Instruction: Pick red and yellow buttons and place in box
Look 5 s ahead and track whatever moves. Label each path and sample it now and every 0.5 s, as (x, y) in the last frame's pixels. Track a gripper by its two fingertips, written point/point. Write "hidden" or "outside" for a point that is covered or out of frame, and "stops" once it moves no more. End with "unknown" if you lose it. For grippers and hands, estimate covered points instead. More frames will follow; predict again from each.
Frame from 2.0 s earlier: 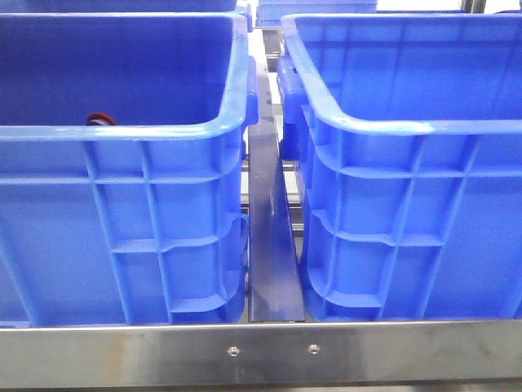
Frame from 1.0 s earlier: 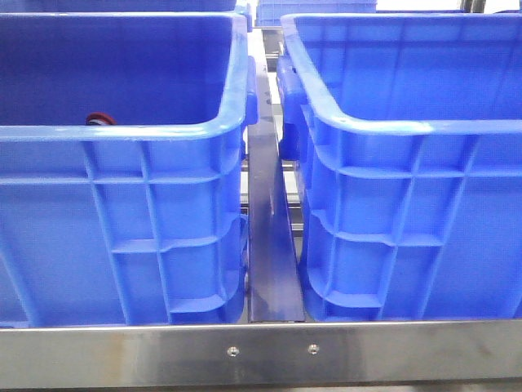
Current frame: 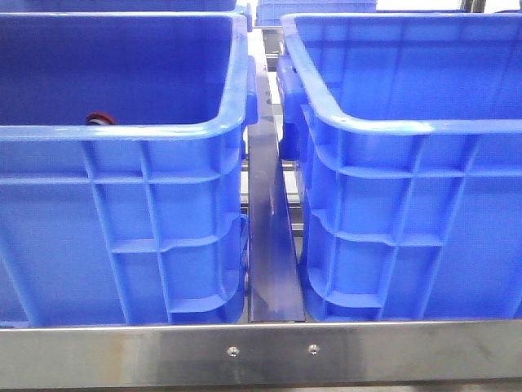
yellow push button: hidden hidden hidden hidden hidden (20, 24) (113, 11) (201, 15) (219, 16) stops
left gripper: outside outside outside outside outside outside (104, 10)/(98, 43) (188, 13)/(181, 53) (206, 13)/(198, 55) stops

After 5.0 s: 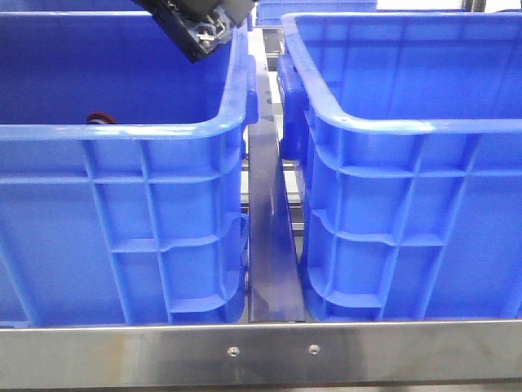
yellow push button: (219, 16) (219, 16) (219, 16) (219, 16) (219, 14) (219, 10) hidden (450, 51) (434, 89) (425, 113) (425, 113)
left gripper: (206, 13)/(198, 55) (206, 13)/(198, 55) (206, 13)/(198, 55) (206, 14)/(199, 55) (204, 25)/(203, 39) (199, 44)/(209, 5) (191, 34)/(204, 0) (193, 32)/(206, 0) (195, 31)/(208, 0) (178, 29)/(201, 2) (134, 28)/(180, 6)
right gripper: outside outside outside outside (269, 9)/(271, 0) (263, 0)/(266, 0) outside (451, 34)/(446, 22) (428, 82)/(421, 71) (414, 111)/(406, 100) outside

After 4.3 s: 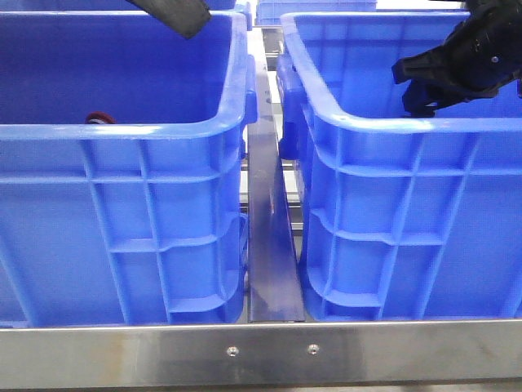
red push button: (99, 127) (99, 127) (99, 127) (99, 127) (99, 127) (99, 127) hidden (111, 70) (195, 15) (254, 3) (259, 2)
left gripper: (196, 29)/(209, 0) (151, 28)/(188, 4) (107, 27)/(167, 9) (35, 39)/(117, 33) (39, 104)/(113, 99) (46, 151)/(106, 147) (63, 159)/(99, 155) (89, 101)/(109, 89) (178, 42)/(195, 24) (236, 26)/(250, 8) (240, 27)/(253, 7)

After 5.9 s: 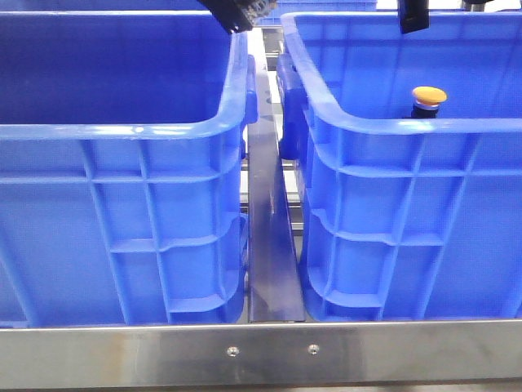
red push button: (259, 4) (333, 17) (497, 49) (516, 94) (515, 116) stops
left gripper: (241, 29)/(254, 7) (208, 18)/(253, 21) (207, 24)/(256, 2) (207, 24)/(258, 2) (207, 24)/(258, 2) (207, 24)/(258, 2) (203, 21)/(251, 2) (191, 13)/(235, 2) outside outside outside
right gripper: outside outside (504, 24)/(496, 13) (516, 74)/(508, 62) (505, 104)/(509, 94) (488, 104)/(520, 95) (479, 98)/(520, 85) outside outside outside outside

